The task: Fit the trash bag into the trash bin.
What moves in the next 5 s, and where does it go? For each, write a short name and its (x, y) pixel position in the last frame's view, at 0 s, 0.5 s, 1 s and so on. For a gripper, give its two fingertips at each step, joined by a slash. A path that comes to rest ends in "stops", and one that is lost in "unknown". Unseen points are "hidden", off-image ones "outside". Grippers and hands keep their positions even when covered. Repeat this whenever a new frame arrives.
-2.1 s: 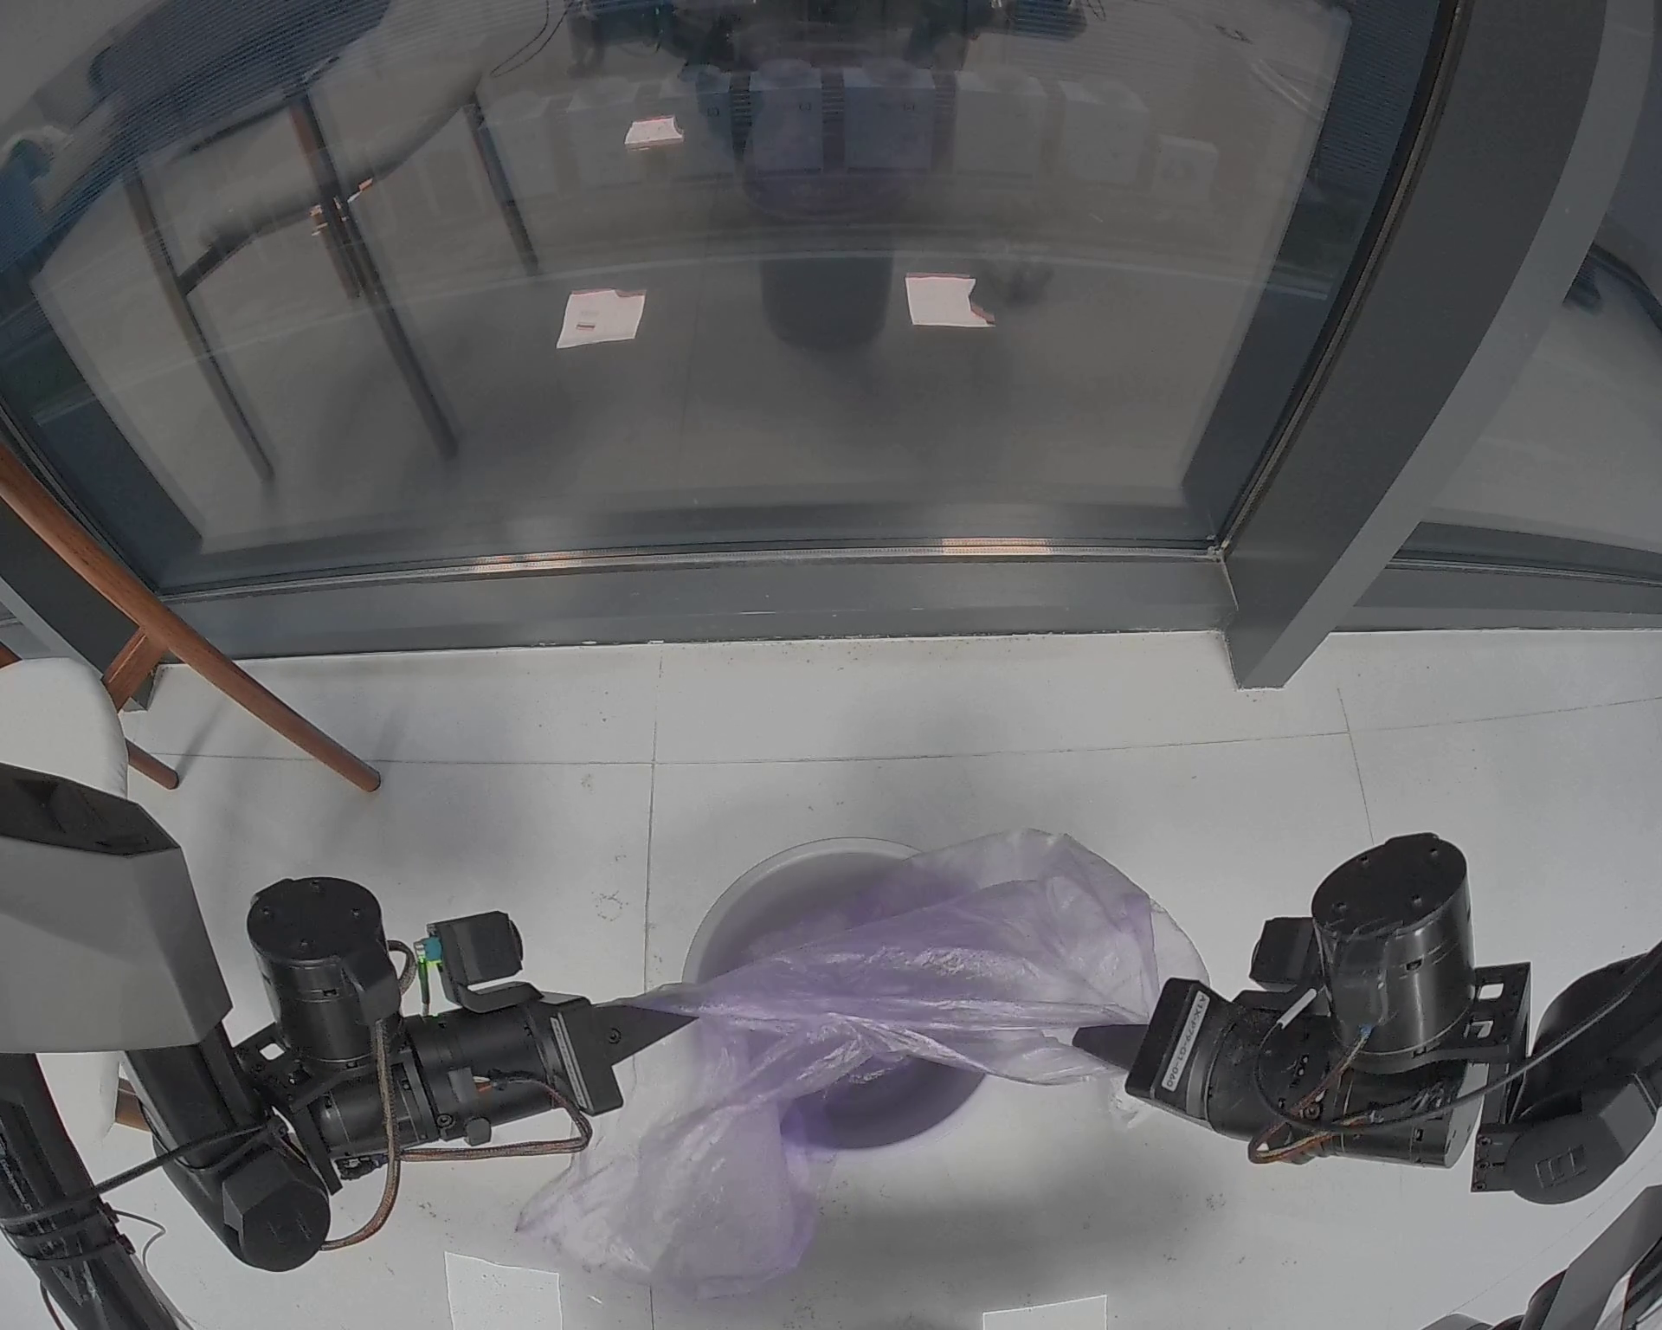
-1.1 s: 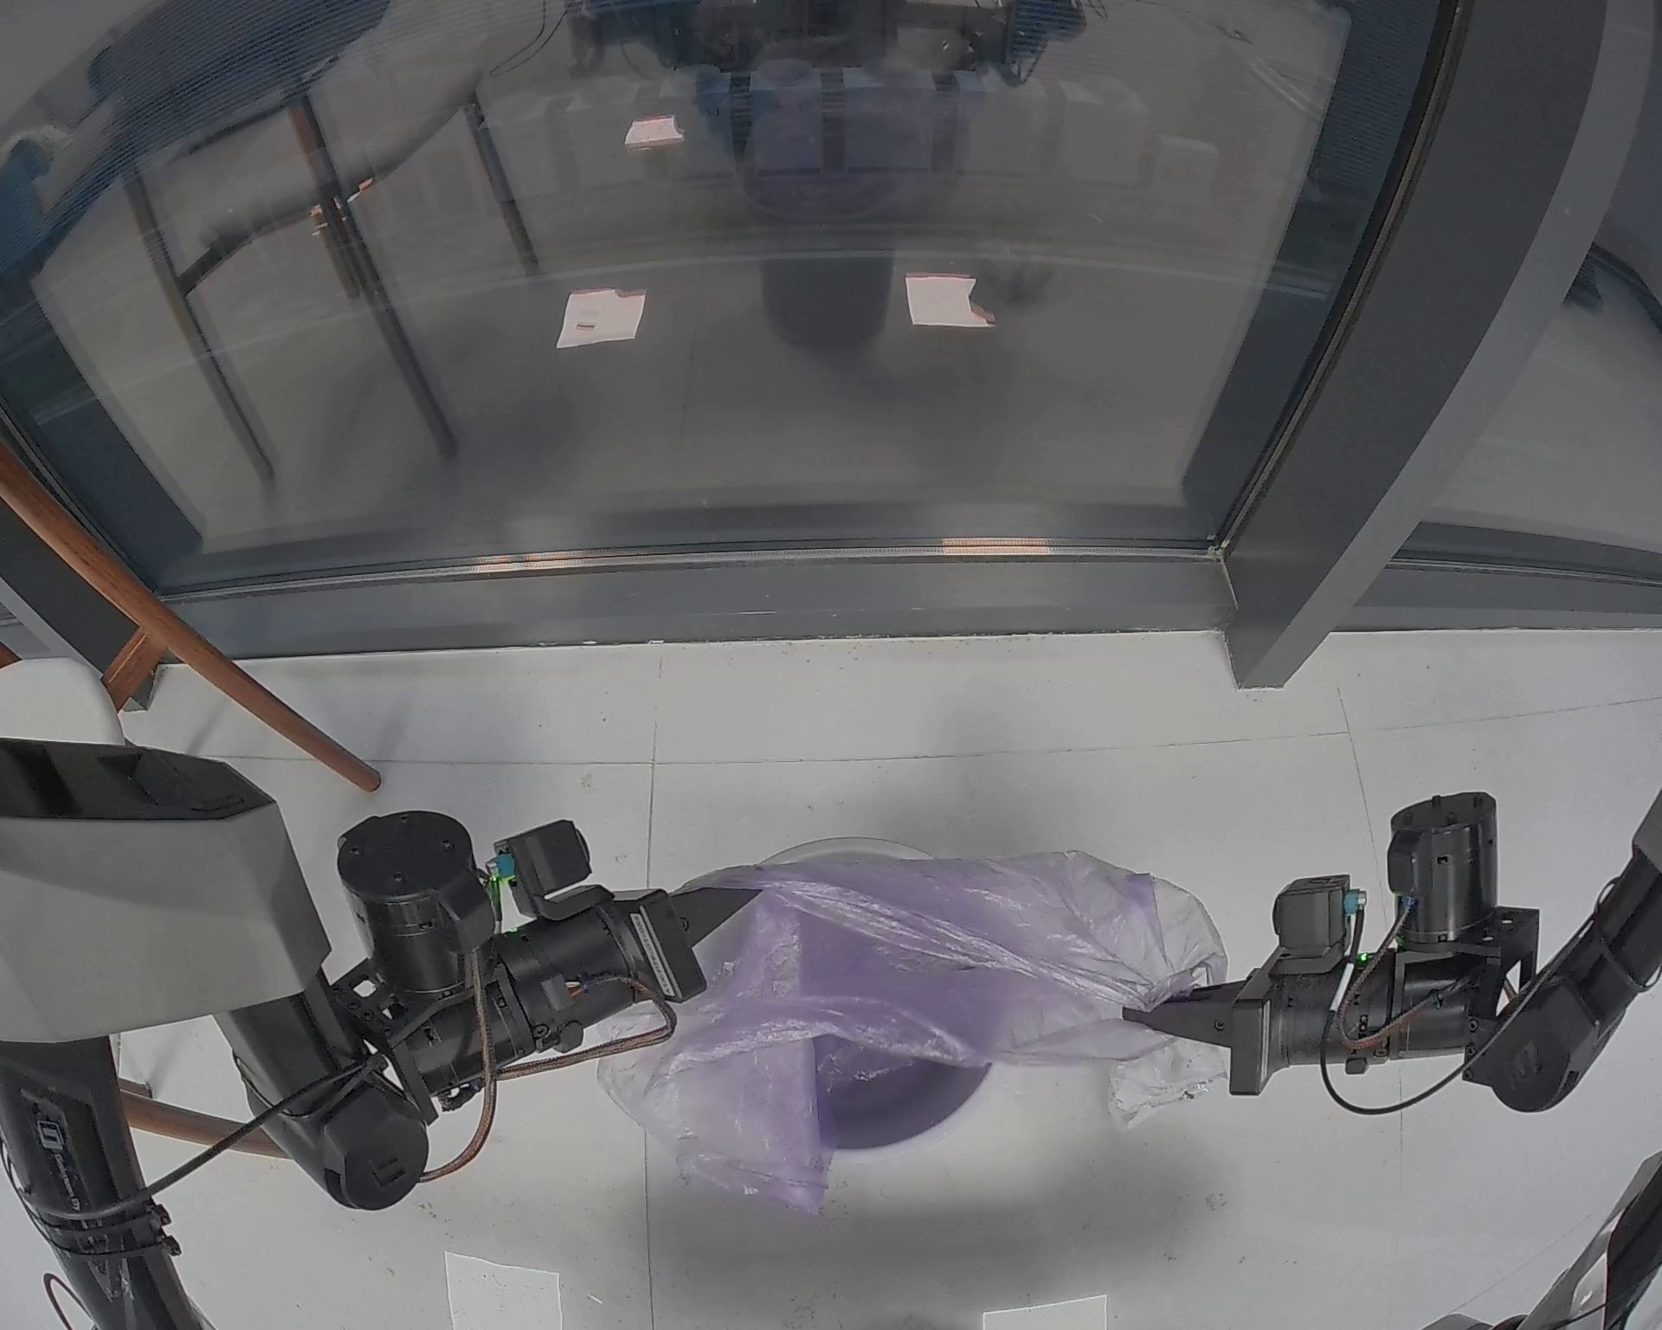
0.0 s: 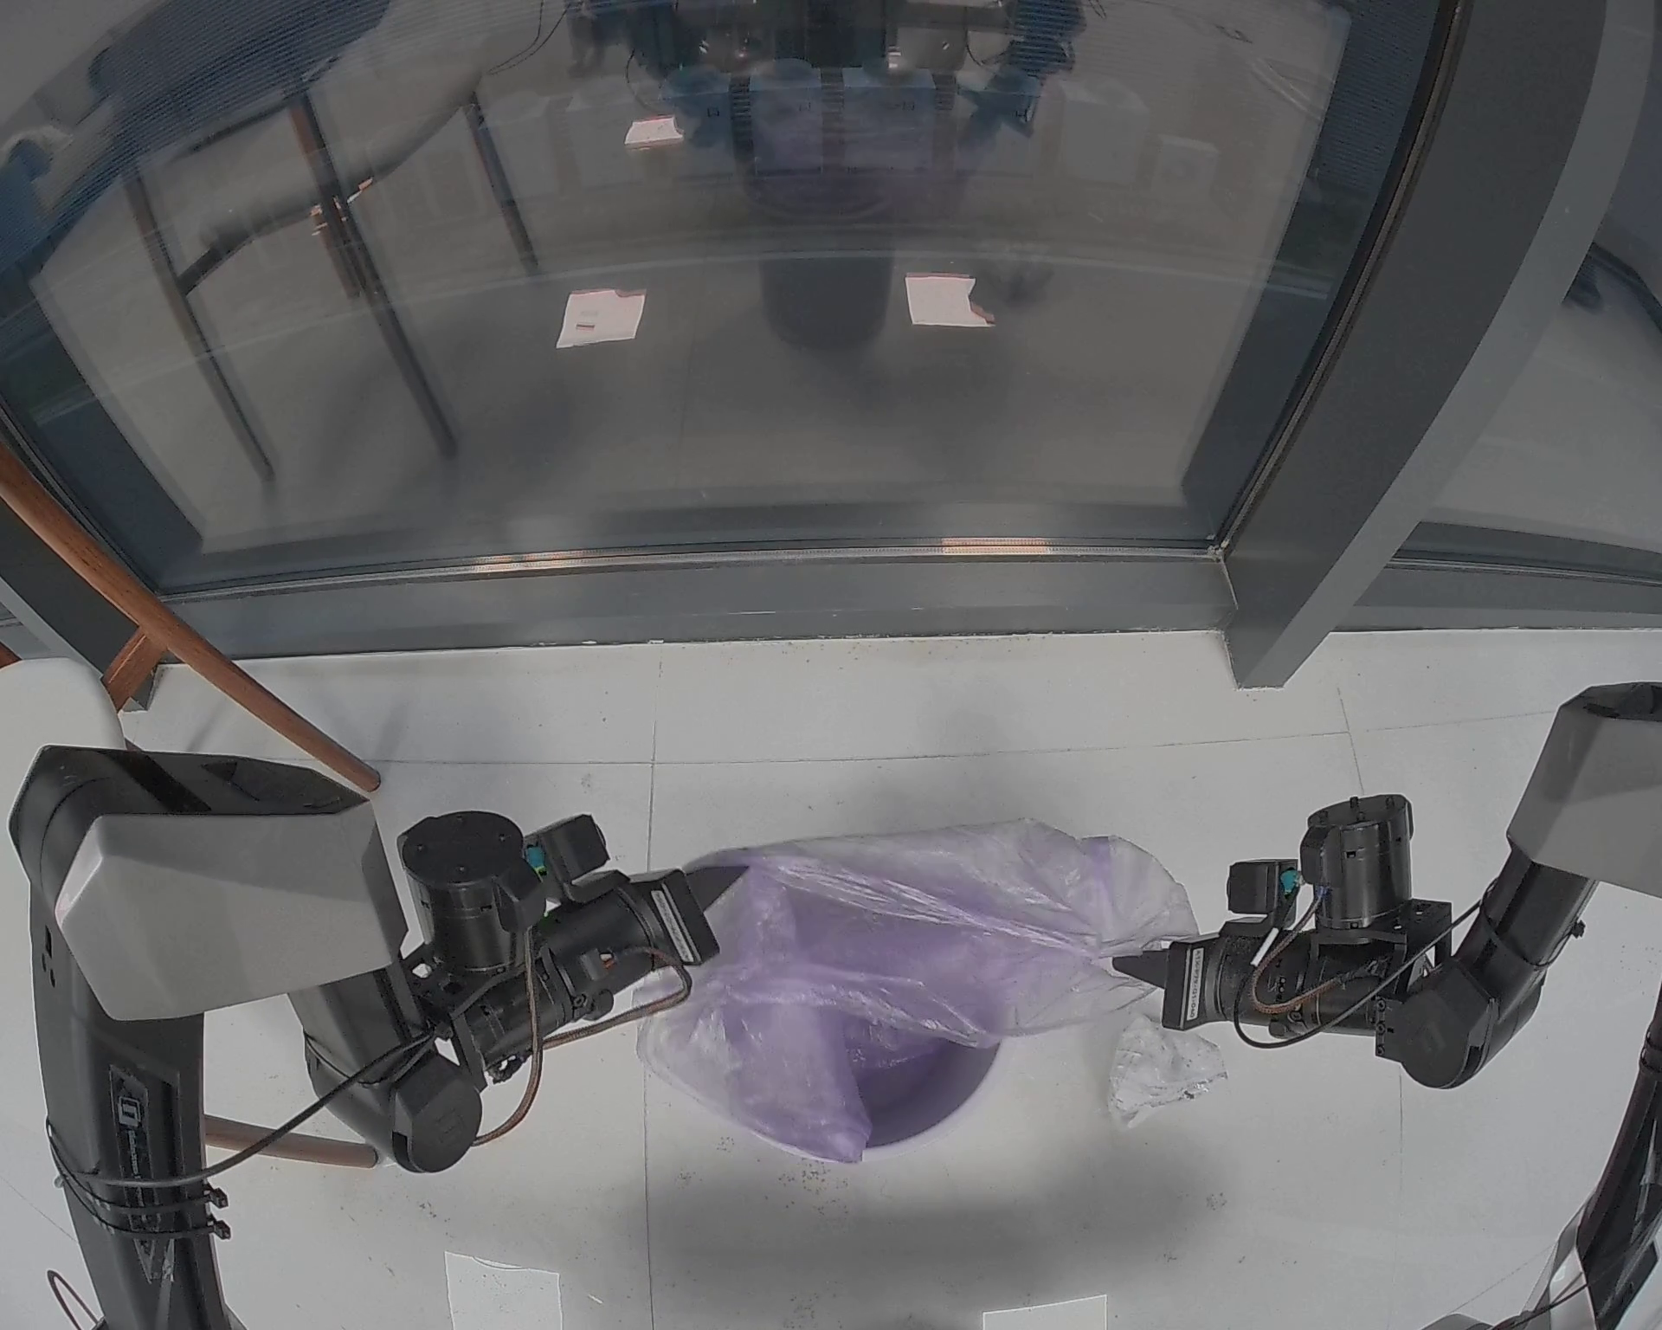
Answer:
translucent purple trash bag: (896, 964) (883, 962) (882, 951) (880, 935) (869, 934) (874, 927) (869, 910) (876, 917) stops
robot's left gripper: (738, 862)/(743, 861) (719, 870)/(723, 869) (703, 856)/(708, 855) (684, 809)/(688, 808) (672, 806)/(677, 805) (706, 795)/(710, 794) (696, 775)/(700, 773) (718, 800)/(722, 799) (729, 813)/(734, 811) stops
robot's right gripper: (1119, 963)/(1122, 963) (1094, 938)/(1098, 938) (1106, 907)/(1109, 908) (1121, 997)/(1124, 996) (1136, 970)/(1140, 969) (1089, 922)/(1093, 921) (1063, 873)/(1117, 876) (1055, 986)/(1135, 1025) (857, 1016)/(949, 1097) (771, 993)/(862, 1098) (740, 945)/(828, 1052)

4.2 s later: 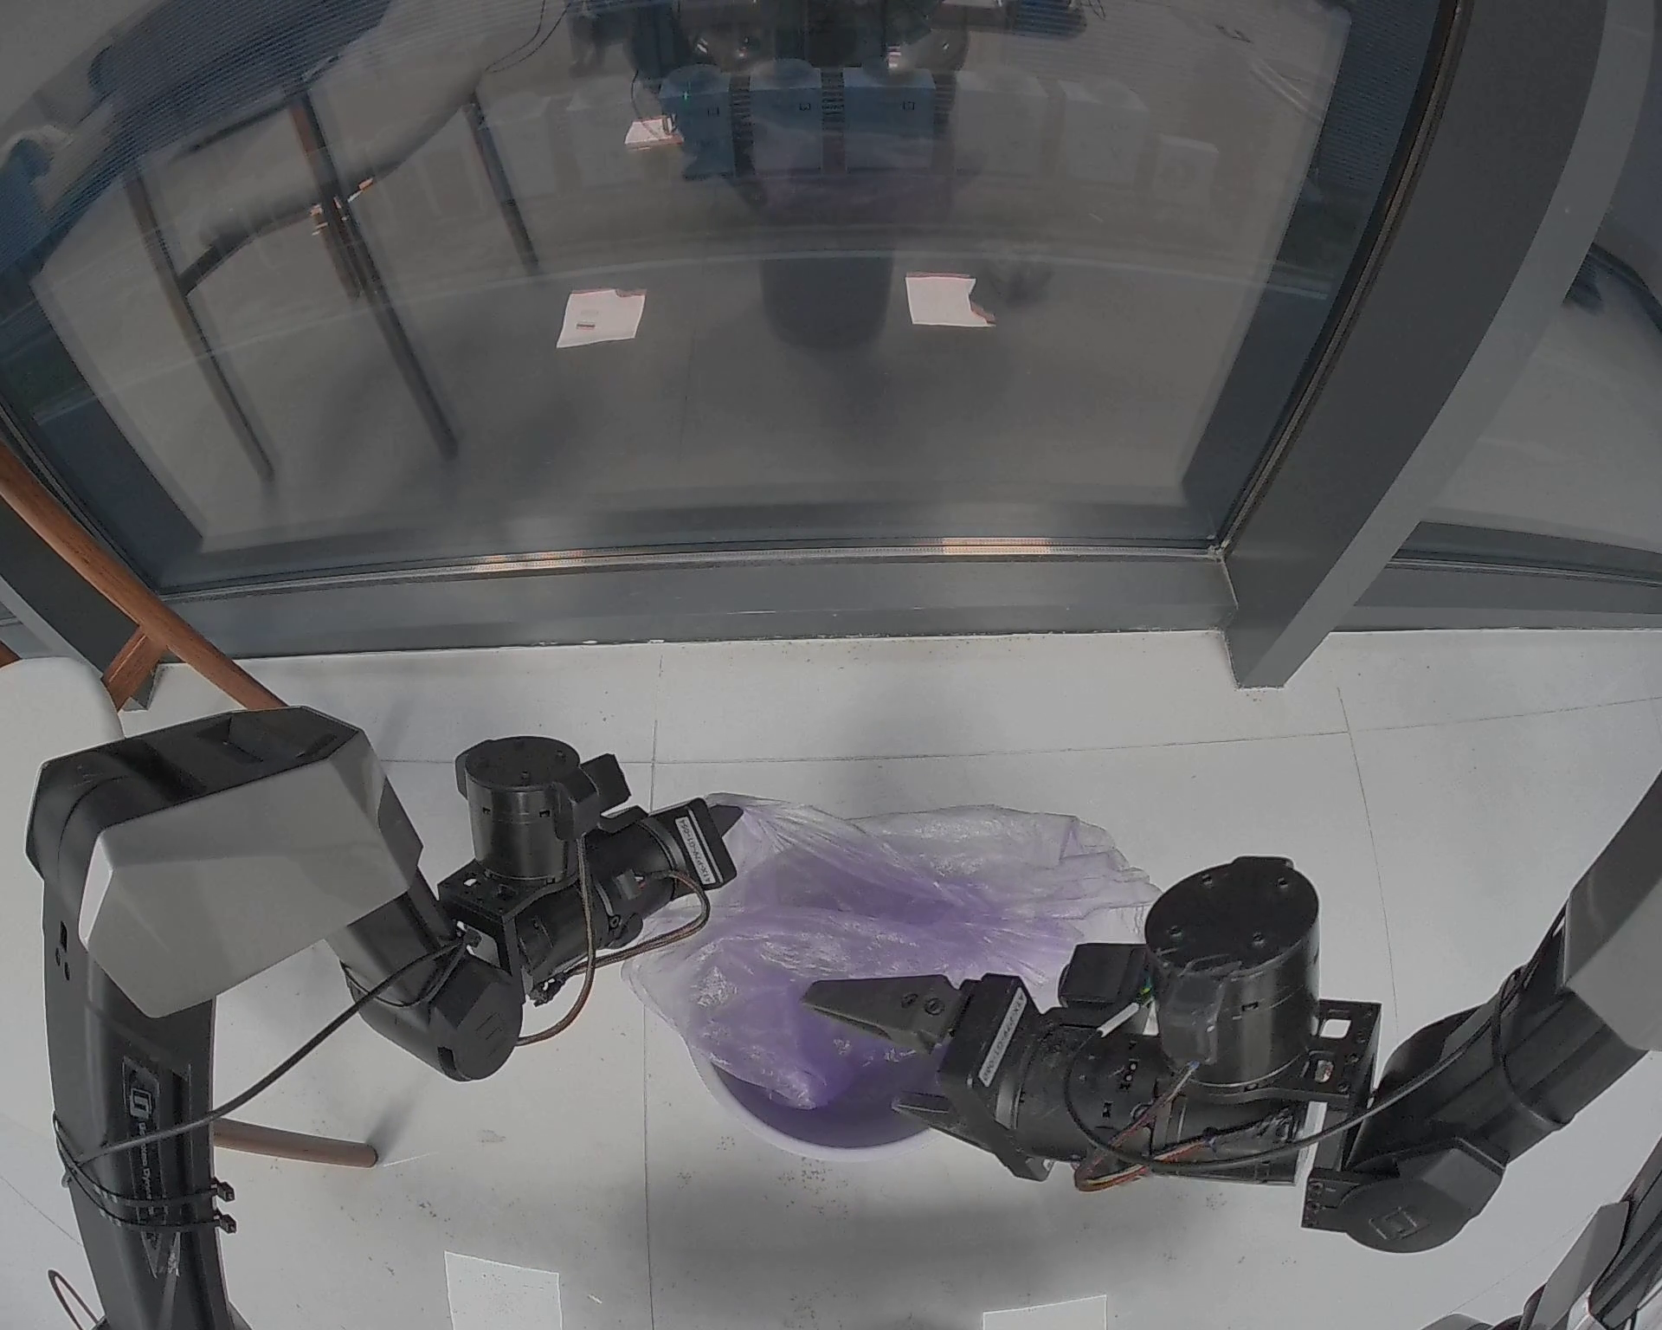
translucent purple trash bag: (878, 930) (877, 929) (876, 928) (876, 927) (894, 936) (905, 946) (891, 978) (871, 1015) (852, 1052) (829, 1045) (814, 1041)
robot's left gripper: (731, 811)/(736, 809) (735, 809)/(740, 807) (733, 806)/(738, 805) (736, 796)/(740, 795) (723, 804)/(727, 803) (654, 807)/(659, 805) (629, 833)/(634, 831) (638, 840)/(643, 839) (634, 881)/(638, 881) (612, 886)/(617, 886) (630, 862)/(634, 862)
robot's right gripper: (809, 1000)/(898, 1101) (743, 985)/(835, 1089) (782, 963)/(874, 1066) (814, 897)/(894, 1001) (914, 1026)/(918, 1031) (991, 1133)/(997, 1134) (929, 1178)/(935, 1178) (885, 1234)/(891, 1232) (834, 1298)/(840, 1296) (752, 1292)/(759, 1292) (696, 1266)/(816, 1273)

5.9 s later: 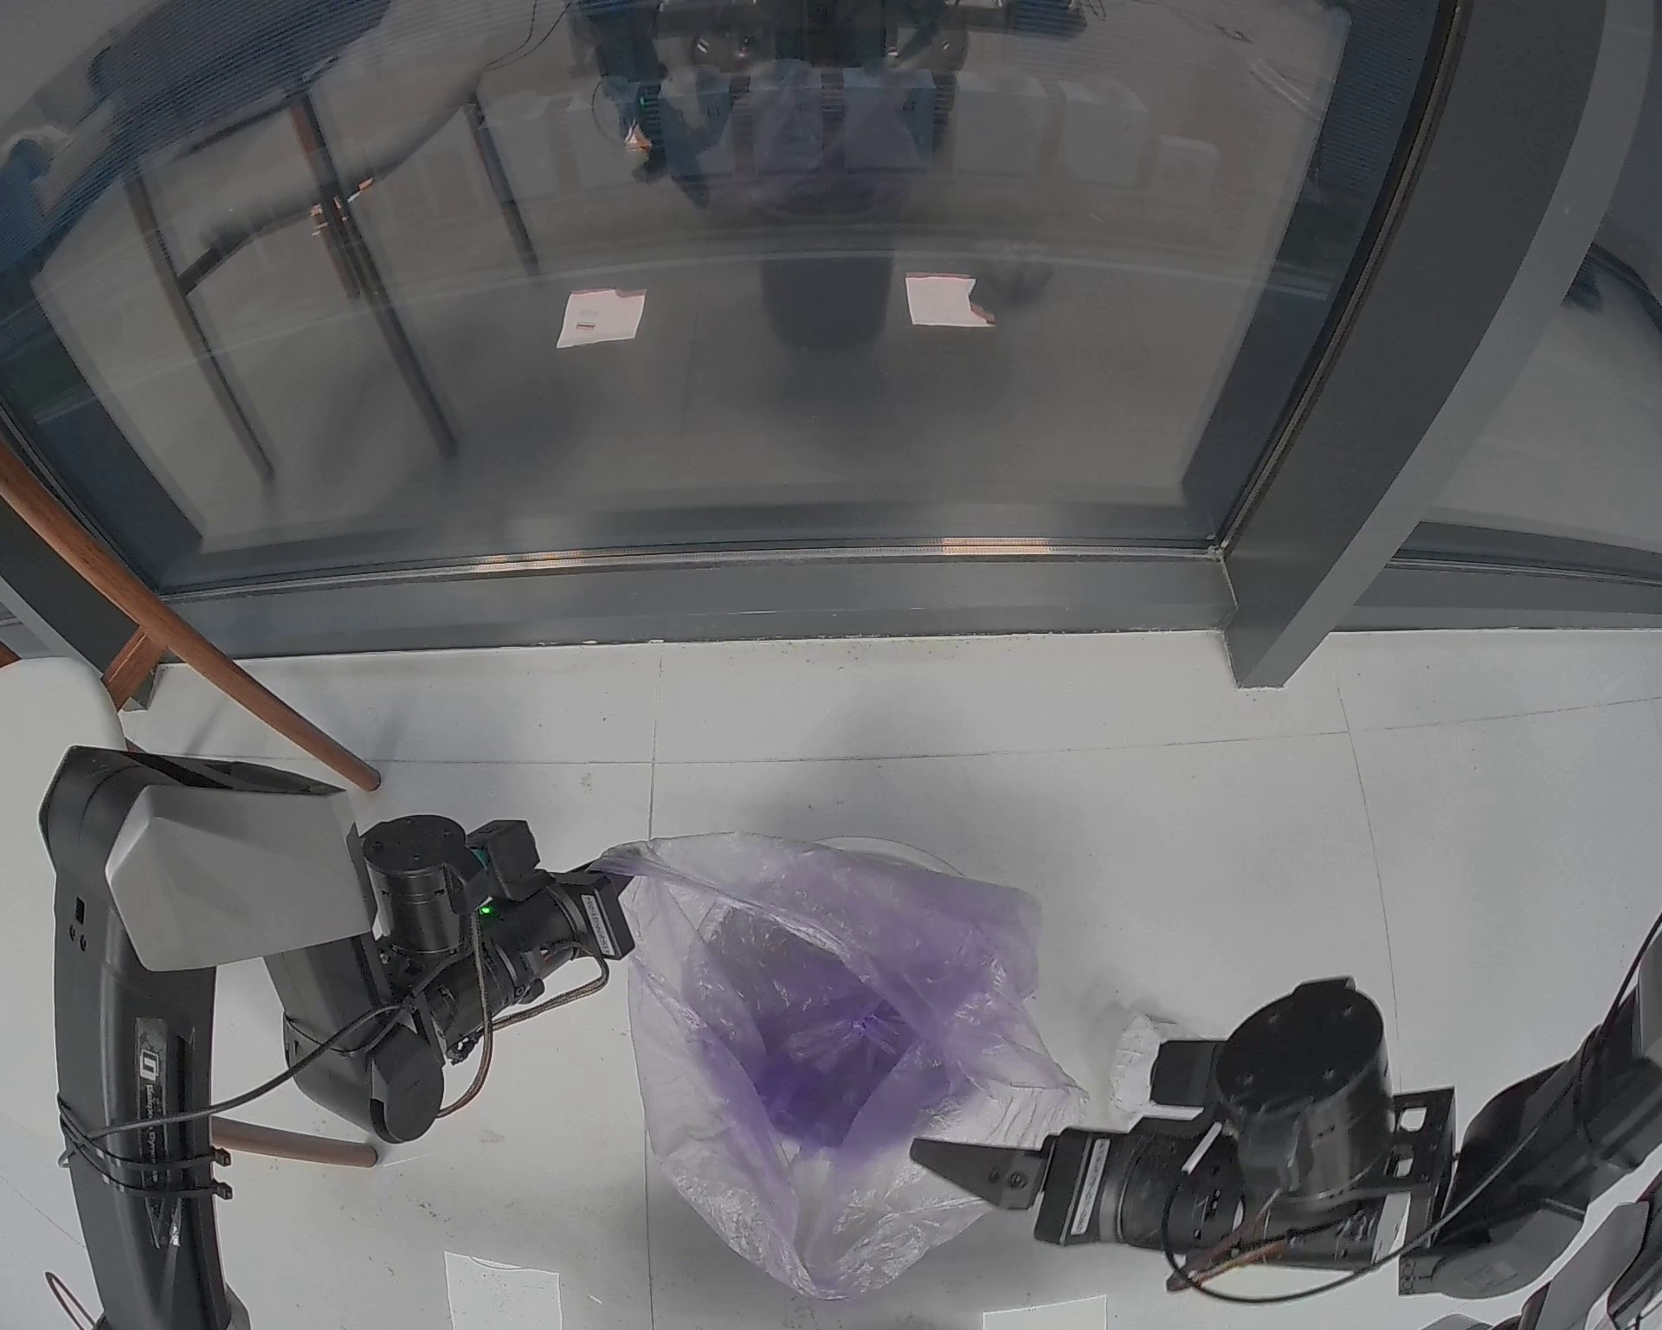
translucent purple trash bag: (841, 1044) (841, 1039) (841, 1033) (841, 1027) (852, 990) (874, 930) (876, 915) (877, 924) (878, 938) (879, 956) (880, 975)
robot's left gripper: (631, 858)/(636, 858) (626, 852)/(630, 852) (642, 860)/(647, 860) (647, 855)/(652, 856) (640, 818)/(644, 818) (647, 780)/(651, 780) (664, 781)/(668, 780) (657, 807)/(661, 806) (659, 819)/(664, 818) stops
robot's right gripper: (919, 1154)/(1043, 1166) (969, 1064)/(1085, 1078) (960, 1052)/(1075, 1071) (950, 1044)/(1066, 1059) (917, 933)/(1029, 965) (1028, 823)/(1032, 825) (1019, 815)/(1023, 817) (1017, 773)/(1085, 826) (1034, 952)/(1118, 1006) (974, 998)/(989, 1004) (945, 1148)/(951, 1149)

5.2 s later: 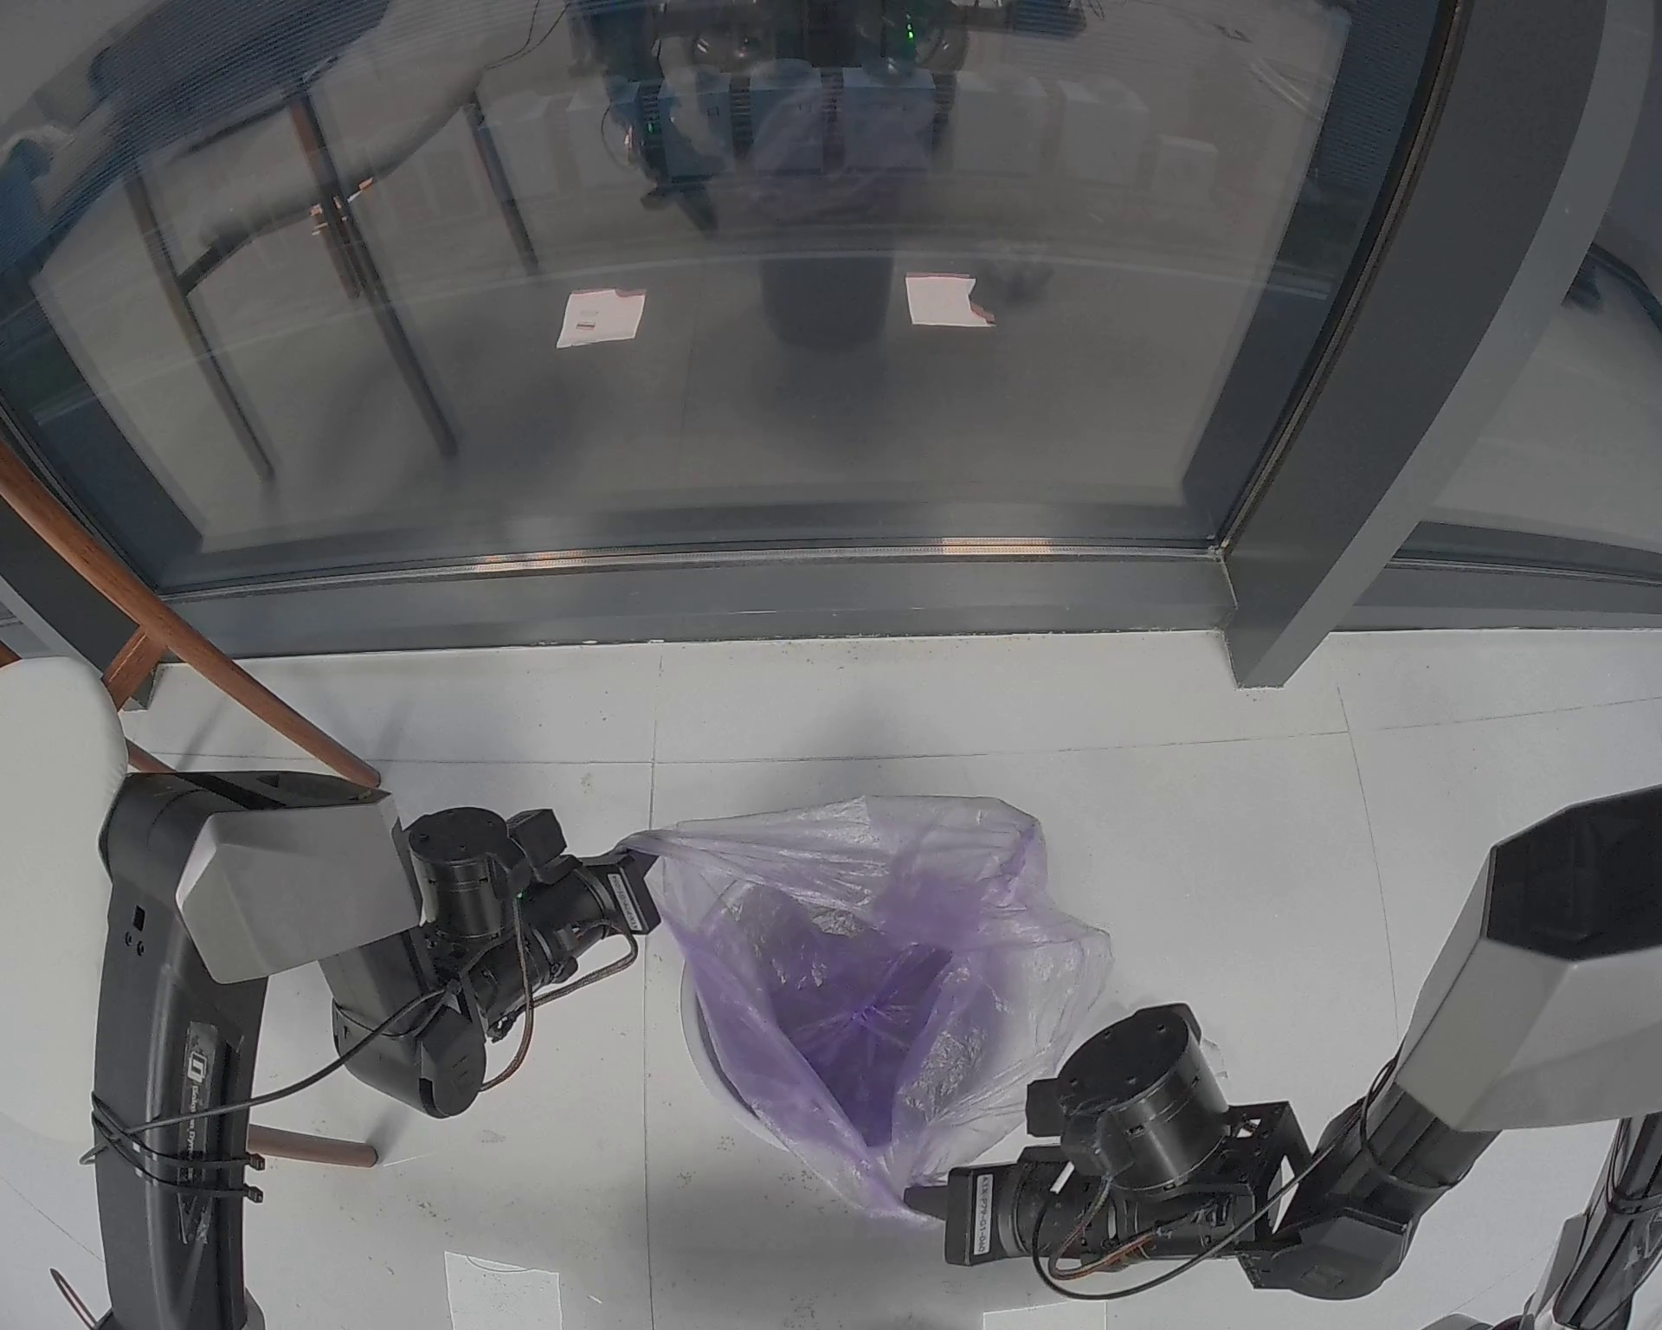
translucent purple trash bag: (880, 982) (835, 1022) (782, 1037) (797, 1029) (823, 1020) (835, 1018) (836, 1016) (848, 1028) (863, 1043) stops
round gray trash bin: (852, 997) (852, 997) (852, 997) (852, 997) (852, 997) (852, 997) (852, 997) (865, 1008) (882, 1021) (896, 1032) (899, 1038)
robot's left gripper: (652, 844)/(657, 844) (623, 891)/(627, 891) (594, 911)/(598, 911) (607, 919)/(612, 919) (638, 874)/(642, 873) (655, 866)/(659, 866) (638, 856)/(684, 851) (593, 898)/(683, 879) (604, 923)/(696, 904) (635, 980)/(733, 964) (622, 980)/(720, 964)
robot's right gripper: (912, 1197)/(918, 1197) (839, 1248)/(844, 1246) (792, 1274)/(798, 1271) (879, 1257)/(884, 1255) (911, 1234)/(936, 1227) (815, 1303)/(949, 1263) (930, 1125)/(1052, 1089) (923, 995)/(1041, 969) (887, 1070)/(1008, 1029) (874, 1075)/(996, 1032) (910, 1029)/(948, 1017)

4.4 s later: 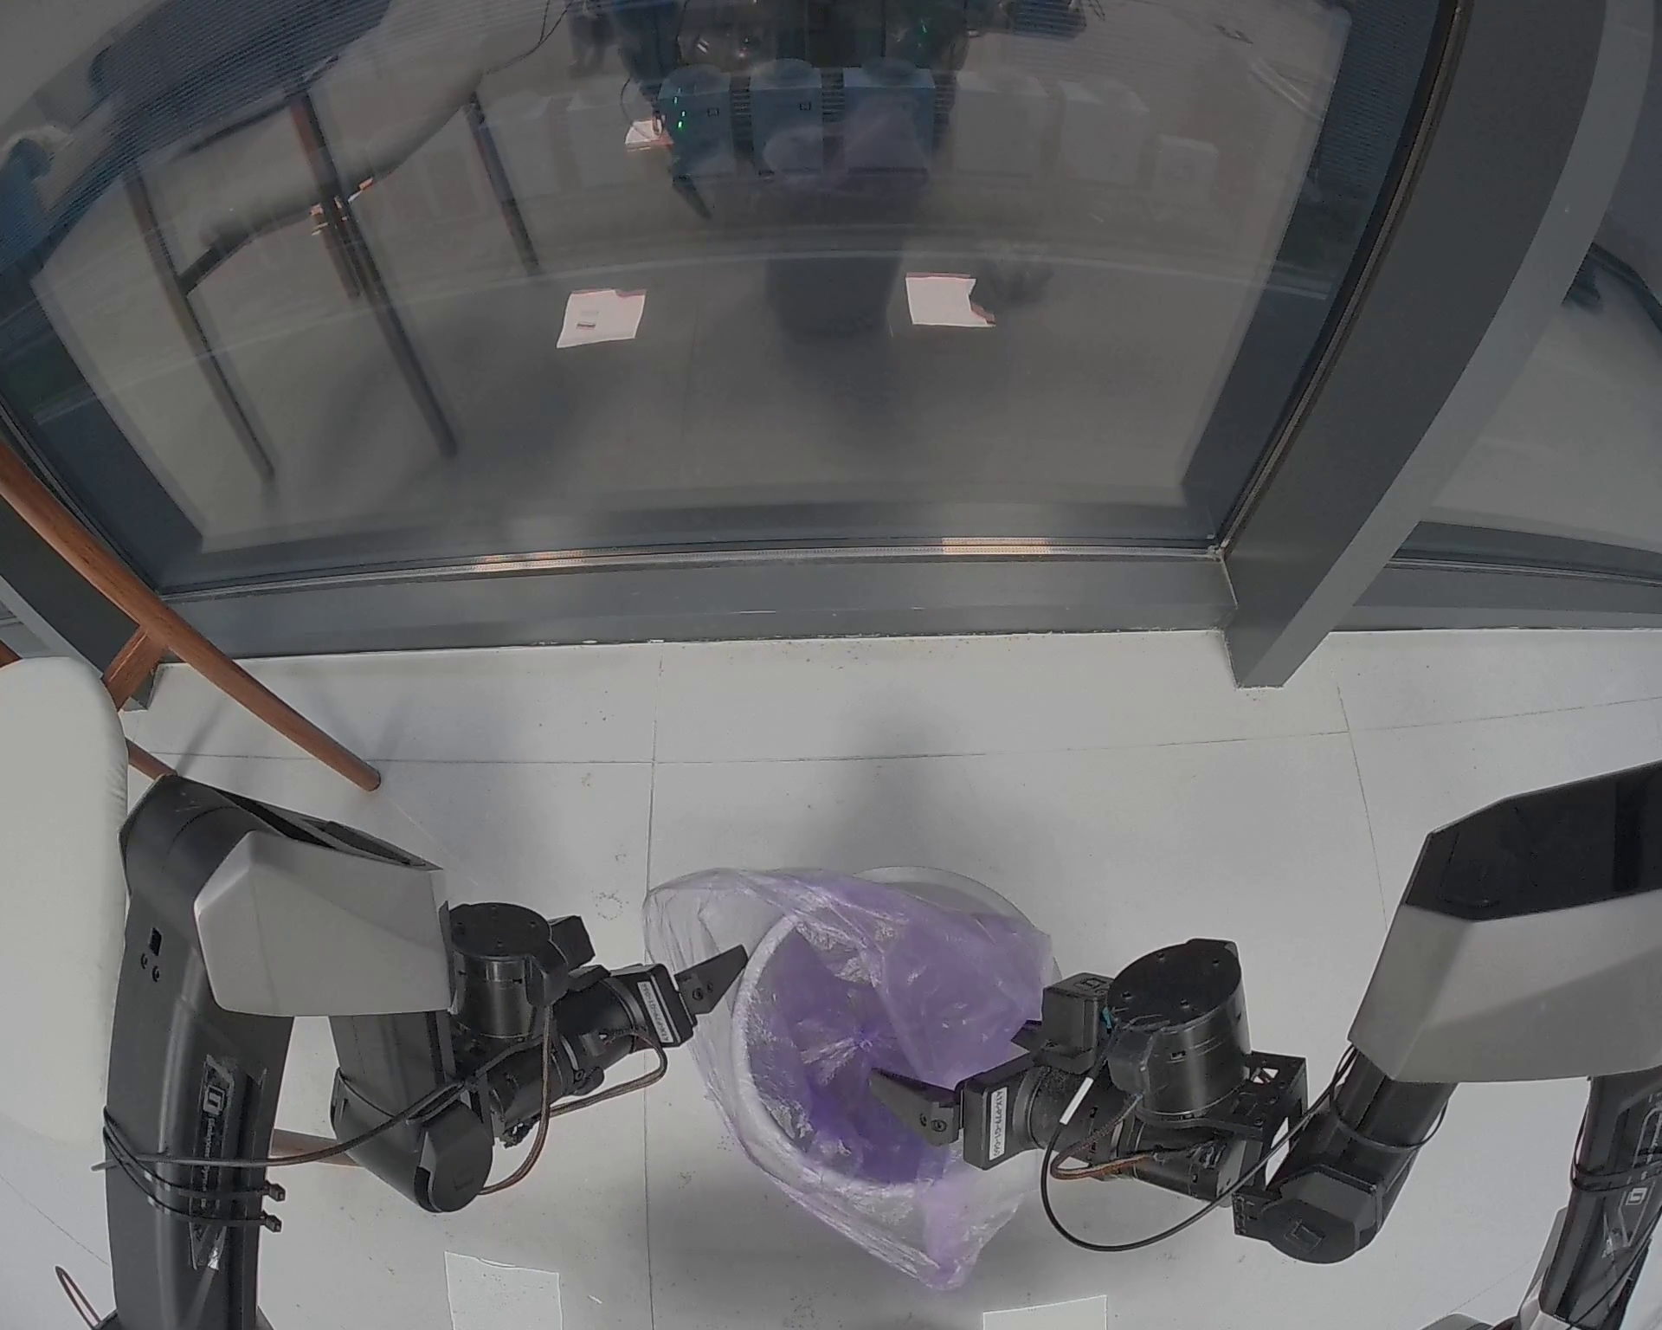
translucent purple trash bag: (875, 1055) (870, 1055) (865, 1055) (815, 1026) (815, 1029) (844, 1007) (867, 990) (872, 990) (875, 990) (887, 1003) (899, 1033)
round gray trash bin: (896, 1031) (899, 1036) (901, 1042) (823, 1021) (836, 1021) stops
robot's left gripper: (640, 972)/(737, 956) (622, 980)/(721, 964) (636, 974)/(736, 971) (631, 959)/(732, 965) (574, 938)/(670, 930) (663, 954)/(768, 962) (737, 956)/(840, 962) (803, 937)/(897, 914) (819, 929)/(911, 904) stops
robot's right gripper: (878, 1075)/(1000, 1032) (883, 1053)/(969, 1025) (925, 988)/(931, 986) (924, 919)/(929, 918) (915, 926)/(921, 926) (995, 841)/(1001, 841) (983, 853)/(1081, 875) (1021, 1010)/(1121, 1029) (981, 1060)/(1026, 1066) (1025, 1098)/(1031, 1098) (1114, 1160)/(1119, 1160)

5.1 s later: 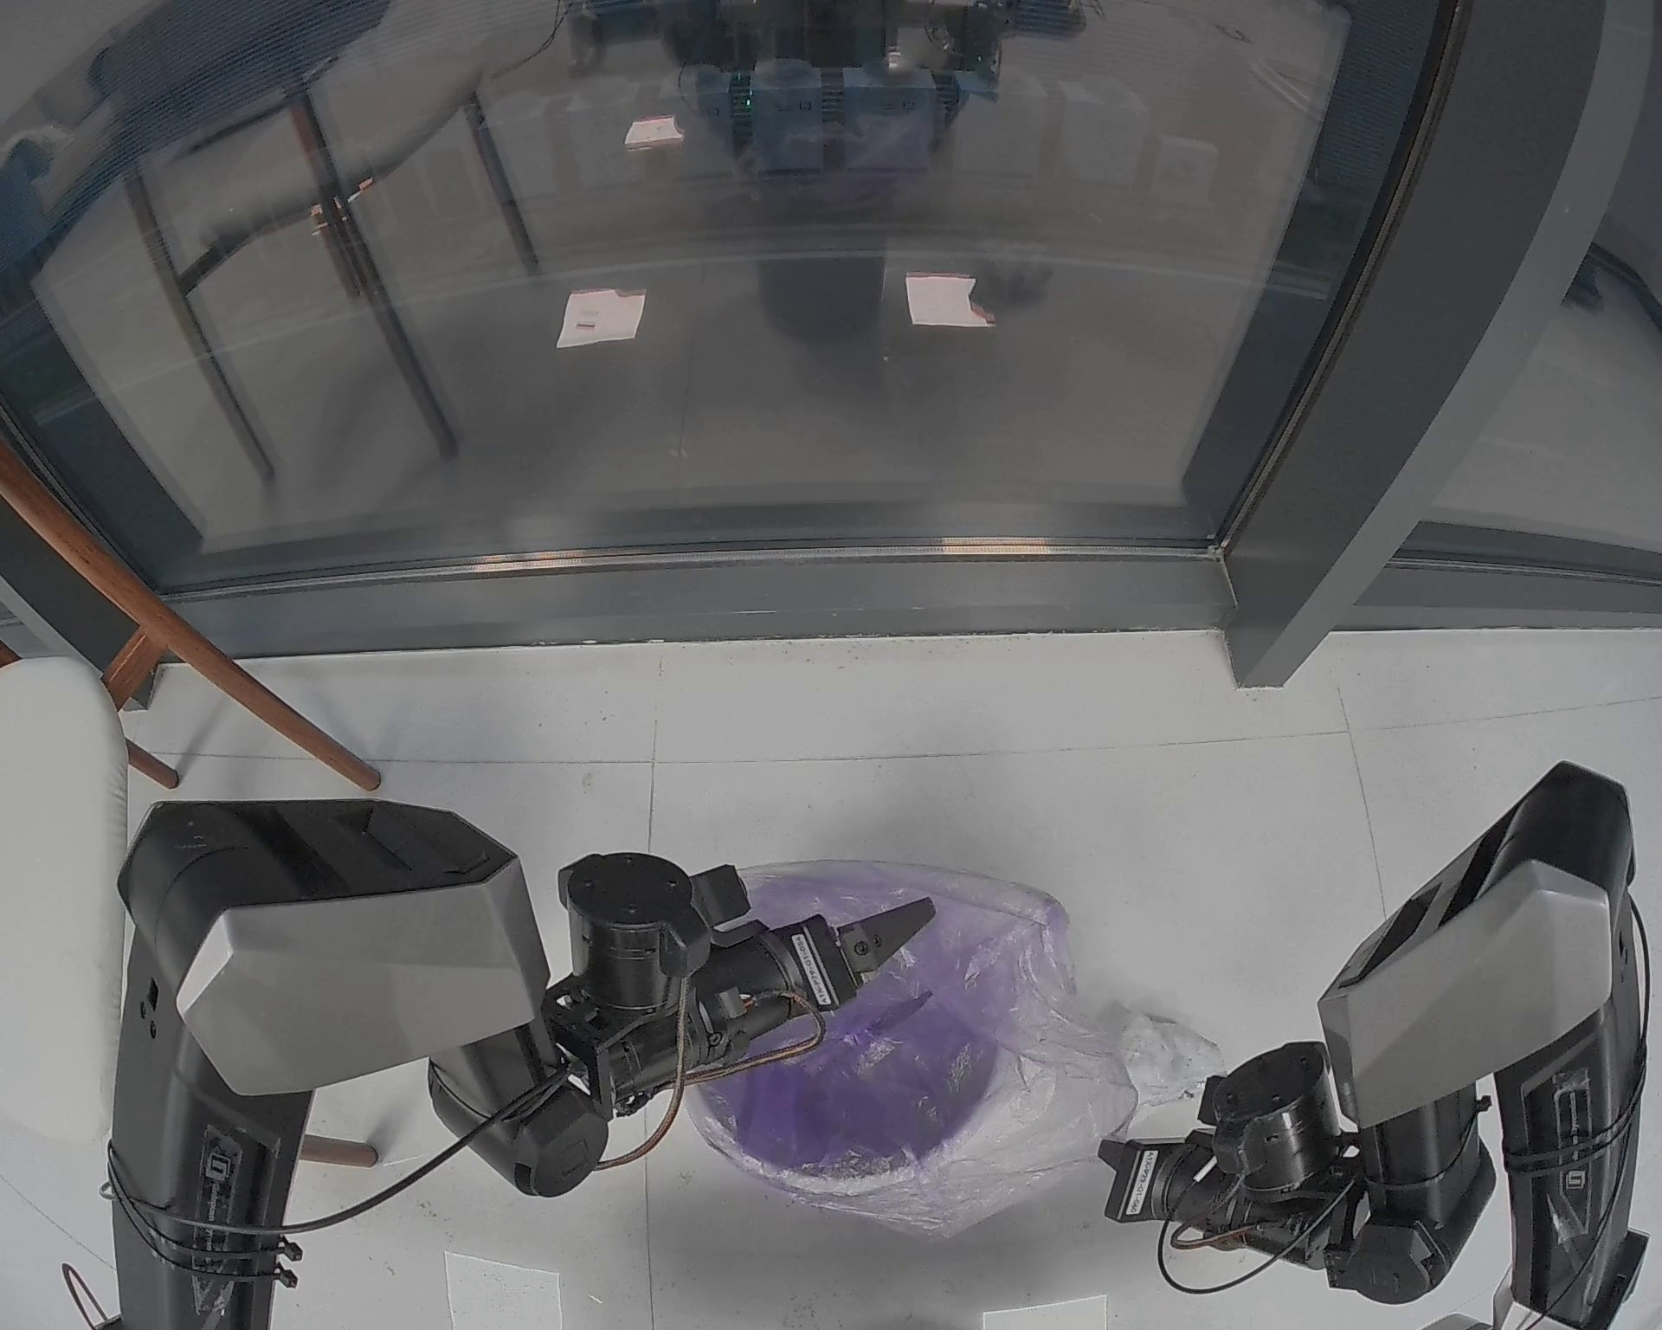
translucent purple trash bag: (901, 1039) (904, 1036) (906, 1032) (894, 1021) (878, 1008) (870, 1000) (863, 993) (856, 986) (855, 995) (856, 1008) (858, 1020)
robot's left gripper: (831, 934)/(924, 907) (870, 927)/(960, 884) (922, 894)/(926, 892) (933, 838)/(937, 836) (926, 800)/(930, 797) (905, 799)/(909, 796) (888, 800)/(906, 787) (818, 743)/(893, 659) (796, 737)/(866, 644) (900, 818)/(977, 741) (926, 816)/(998, 741)
robot's right gripper: (1110, 1151)/(1115, 1151) (1111, 1138)/(1116, 1139) (1109, 1137)/(1114, 1137) (1094, 1088)/(1099, 1089) (1104, 1057)/(1109, 1058) (1091, 1089)/(1096, 1089) (1060, 1095)/(1115, 1099) (1111, 1093)/(1206, 1105) (1136, 1040)/(1225, 1066) stops

